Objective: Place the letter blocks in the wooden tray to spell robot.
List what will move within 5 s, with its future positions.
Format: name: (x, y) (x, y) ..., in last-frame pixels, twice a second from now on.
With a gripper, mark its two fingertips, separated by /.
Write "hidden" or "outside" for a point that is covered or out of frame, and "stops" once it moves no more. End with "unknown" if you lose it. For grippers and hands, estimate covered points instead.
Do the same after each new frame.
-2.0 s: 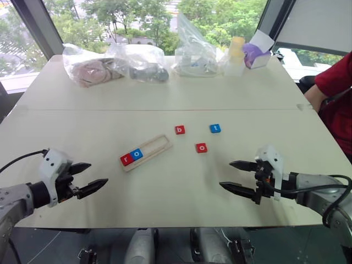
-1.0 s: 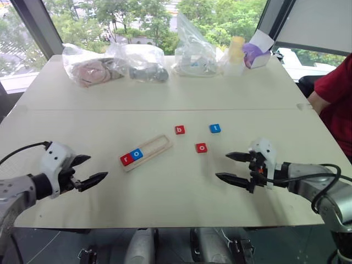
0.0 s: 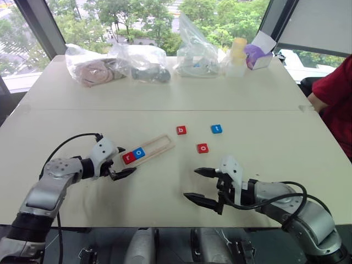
wooden tray: (149, 152) (154, 155) (161, 163) (160, 164) (159, 164) (157, 164) (161, 163) (157, 164) (159, 164) stops
red letter r block: (129, 158) (134, 159) (140, 161) (140, 162) (139, 163) (136, 163) (140, 162) (136, 163) (138, 163) stops
blue letter o block: (139, 153) (144, 156) (151, 161) (151, 162) (150, 163) (148, 162) (151, 162) (147, 162) (149, 162) stops
red letter b block: (181, 130) (181, 130) (180, 130) (178, 130) (177, 130) (174, 130) (184, 123) (236, 153) stops
red letter o block: (202, 148) (202, 148) (201, 148) (199, 148) (199, 148) hidden (200, 148) (195, 147) (197, 147) stops
blue letter t block: (216, 129) (216, 129) (215, 129) (213, 128) (212, 128) (209, 127) (213, 128) (208, 127) (211, 127) stops
left gripper: (126, 150)/(136, 168) (134, 152)/(139, 170) (142, 153)/(141, 175) (137, 150)/(138, 174) (109, 131)/(120, 154) (110, 135)/(125, 156) (127, 128)/(140, 150) (168, 134)/(177, 159) (164, 135)/(171, 160) (159, 136)/(163, 164) (147, 134)/(152, 160)
right gripper: (194, 170)/(183, 194) (207, 165)/(195, 184) (220, 156)/(204, 171) (211, 140)/(194, 154) (185, 122)/(167, 135) (181, 126)/(160, 133) (188, 120)/(179, 126) (241, 152)/(229, 156) (246, 148)/(224, 150) (245, 145)/(236, 163) (234, 145)/(229, 162)

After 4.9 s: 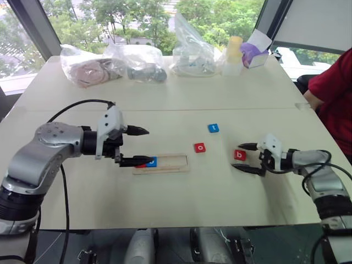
red letter b block: (240, 155) (227, 148) (200, 154) (173, 160) (162, 161) stops
red letter o block: (200, 147) (197, 147) (199, 147) (200, 147) (200, 147) hidden hidden hidden (202, 147) (224, 148) (233, 149)
left gripper: (150, 133)/(155, 159) (134, 139)/(140, 163) (128, 144)/(136, 168) (121, 149)/(131, 173) (119, 150)/(130, 173) (121, 150)/(132, 174) (127, 148)/(138, 171) (141, 142)/(151, 166) (155, 136)/(164, 160) (171, 137)/(177, 163) (169, 138)/(175, 164)
right gripper: (237, 146)/(231, 164) (222, 143)/(219, 153) (195, 149)/(192, 160) (167, 155)/(166, 167) (156, 156)/(154, 168) (158, 147)/(156, 167) (171, 135)/(165, 156) (186, 138)/(178, 153) (201, 142)/(192, 151) (229, 146)/(218, 152) (244, 139)/(223, 140)

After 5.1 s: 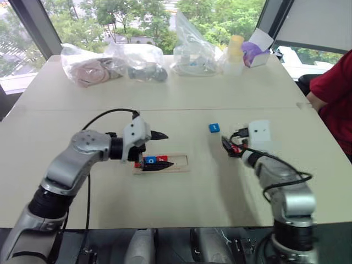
red letter o block: (234, 149) (230, 149) (216, 147) (196, 145) (173, 162) (175, 157) (172, 161) stops
left gripper: (168, 137)/(174, 163) (151, 144)/(153, 171) (137, 150)/(141, 176) (121, 155)/(127, 180) (122, 155)/(130, 181) (124, 156)/(133, 181) (124, 156)/(132, 180) (124, 156)/(132, 180) (125, 154)/(134, 178) (141, 136)/(151, 161) (161, 129)/(171, 153)
right gripper: (246, 137)/(222, 136) (235, 136)/(228, 157) (215, 139)/(212, 156) (194, 139)/(192, 151) (172, 155)/(169, 168) (173, 151)/(171, 163) (169, 154)/(167, 167) (167, 154)/(164, 168) (176, 134)/(169, 154) (200, 120)/(185, 136) (228, 122)/(209, 127)

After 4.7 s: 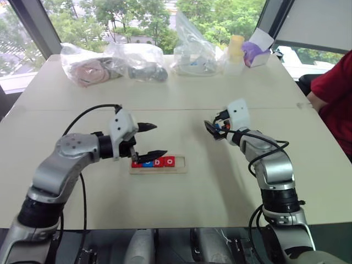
blue letter t block: (215, 128) (220, 136) (226, 143) (230, 150) (231, 151) (232, 148) (231, 147) (229, 152) (227, 152) (209, 155) (183, 158)
left gripper: (157, 127)/(168, 151) (164, 130)/(173, 155) (171, 133)/(178, 159) (177, 136)/(183, 162) (173, 140)/(178, 166) (159, 146)/(164, 173) (151, 148)/(157, 174) (150, 148)/(156, 174) (145, 147)/(151, 173) (130, 147)/(137, 171) (123, 149)/(130, 173)
right gripper: (226, 114)/(205, 120) (230, 126)/(211, 132) (233, 138)/(218, 144) (238, 148)/(223, 152) (240, 147)/(222, 154) (236, 143)/(225, 162) (229, 143)/(222, 164) (226, 142)/(221, 163) (229, 143)/(224, 159) (209, 149)/(207, 160) (184, 152)/(182, 164)

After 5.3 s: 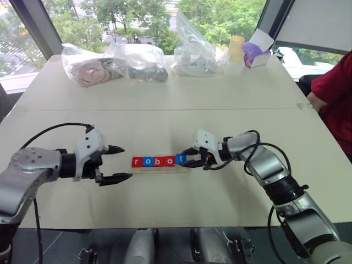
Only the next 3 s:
red letter r block: (137, 162) (137, 162) (136, 162) (139, 170) stops
right gripper: (181, 152)/(179, 164) (181, 155)/(179, 167) (179, 155)/(177, 167) (177, 148)/(176, 168) (181, 143)/(179, 165) (184, 141)/(180, 162) (190, 140)/(185, 161)

